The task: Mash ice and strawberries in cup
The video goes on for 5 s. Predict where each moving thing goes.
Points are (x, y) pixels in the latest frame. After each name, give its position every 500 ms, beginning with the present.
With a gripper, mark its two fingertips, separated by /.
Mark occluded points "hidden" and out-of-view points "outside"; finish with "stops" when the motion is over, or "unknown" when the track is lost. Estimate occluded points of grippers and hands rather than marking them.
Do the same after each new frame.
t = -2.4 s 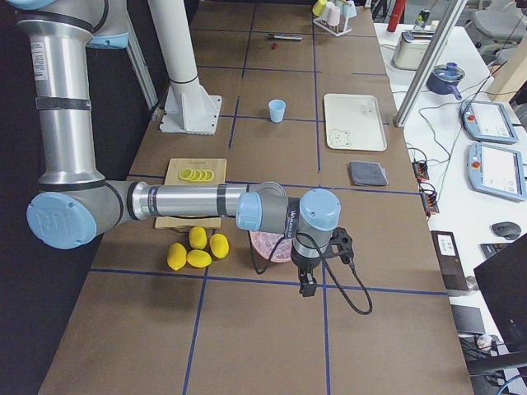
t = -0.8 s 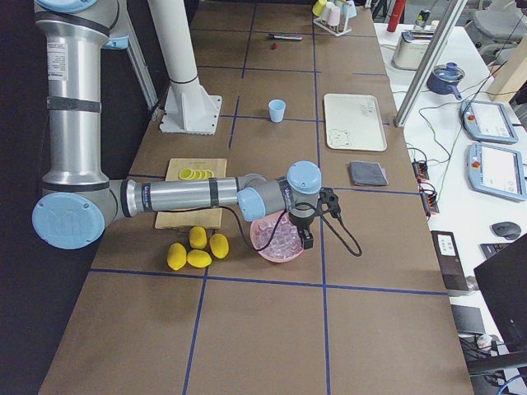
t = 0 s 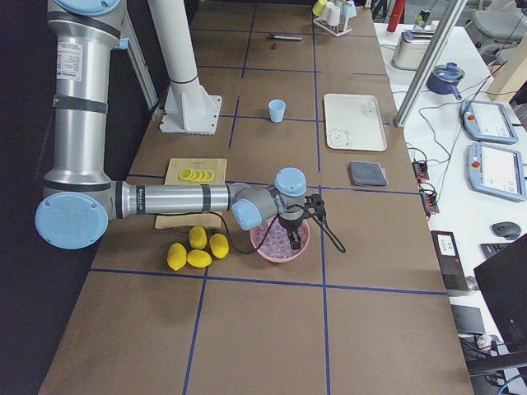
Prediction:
clear ice cube: (295, 248) (295, 248) (301, 240) (306, 216) (308, 176) (299, 147) (288, 121) (279, 102) hidden hidden hidden
robot's right gripper: (288, 226)/(294, 246) (287, 230)/(293, 247) (290, 234)/(292, 241) (308, 212)/(310, 218) (308, 170)/(309, 176) (298, 129)/(298, 134) (287, 100)/(286, 104) (279, 99)/(278, 103) (278, 96)/(277, 106) (291, 102)/(290, 115) (301, 135)/(306, 150)

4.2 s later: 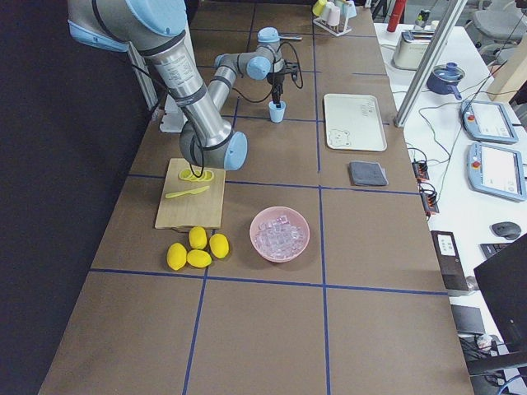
clear ice cube: (282, 235) (282, 235) (282, 235) (282, 235) (282, 235) (282, 235) (282, 235) (282, 235) (289, 215) (296, 195) (300, 172)
robot's right gripper: (281, 94)/(279, 108) (299, 113)/(300, 127) (297, 152)/(305, 169) (282, 187)/(292, 207) (274, 203)/(284, 224) (272, 214)/(281, 235) (269, 215)/(278, 235) (271, 219)/(278, 234) (274, 224)/(277, 230) (283, 210)/(286, 216) (297, 168)/(299, 174)

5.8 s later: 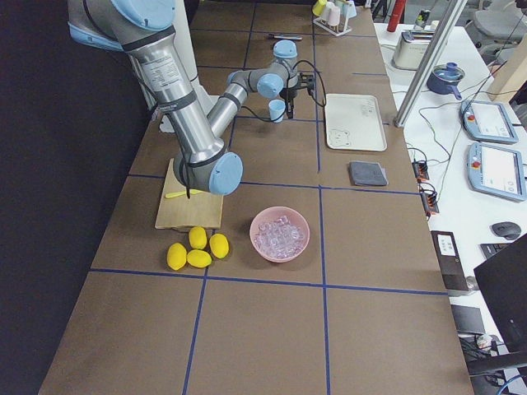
clear ice cube: (291, 118) (280, 104) hidden hidden hidden hidden hidden hidden hidden hidden hidden
robot's right gripper: (290, 114)/(291, 118) (281, 99)/(280, 103) (277, 100)/(277, 105) (279, 95)/(278, 108) (296, 112)/(298, 127) (295, 163)/(302, 182) (282, 202)/(292, 223) (282, 220)/(291, 238) (279, 230)/(286, 245) (273, 236)/(280, 249) (272, 238)/(277, 249)

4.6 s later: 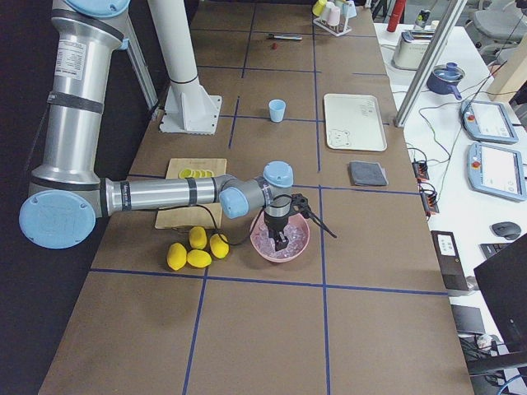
clear ice cube: (281, 247) (280, 246) (284, 213) (289, 176) (289, 138) (283, 109) hidden hidden hidden hidden hidden
robot's right gripper: (272, 237)/(278, 249) (273, 240)/(276, 247) (278, 221)/(281, 227) (292, 176)/(294, 181) (287, 130)/(288, 134) (283, 102)/(283, 106) (281, 94)/(280, 98) (280, 99)/(279, 103) (280, 92)/(279, 104) (297, 103)/(297, 116) (311, 137)/(317, 153)

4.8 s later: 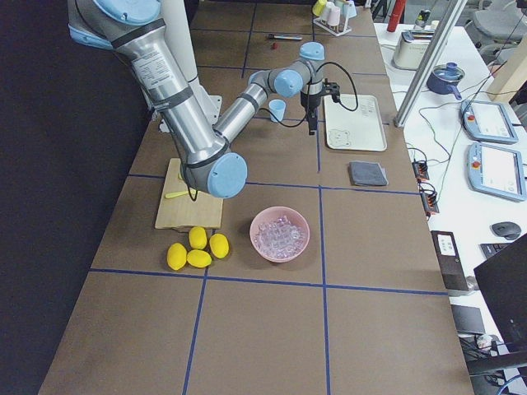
robot's left gripper: outside outside outside outside/(302, 2) (298, 15)/(295, 21) (290, 25)/(287, 32) (284, 37)/(282, 44) (280, 40)/(277, 48) (277, 41)/(274, 48) stops
robot's right gripper: (308, 119)/(311, 134) (310, 163)/(319, 180) (291, 213)/(302, 236) (271, 233)/(279, 260) (269, 234)/(276, 261) stops

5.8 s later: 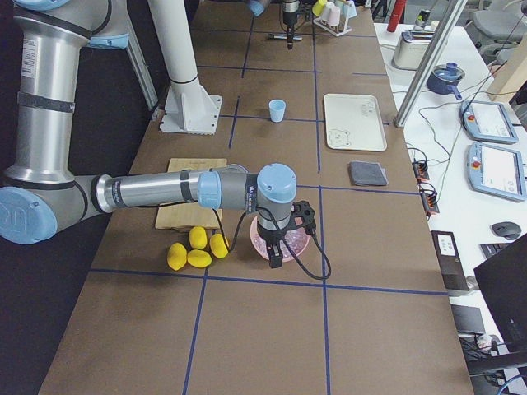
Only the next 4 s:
red strawberry: (290, 48) (287, 63) (285, 78) (282, 93) (279, 102) (278, 107) stops
robot's left gripper: (291, 46)/(291, 49) (293, 57)/(293, 61) (284, 79)/(285, 83) (281, 89)/(282, 93) (279, 89)/(281, 97) (278, 84)/(281, 95) (290, 56)/(289, 67) (306, 16)/(303, 24) outside/(299, 6)

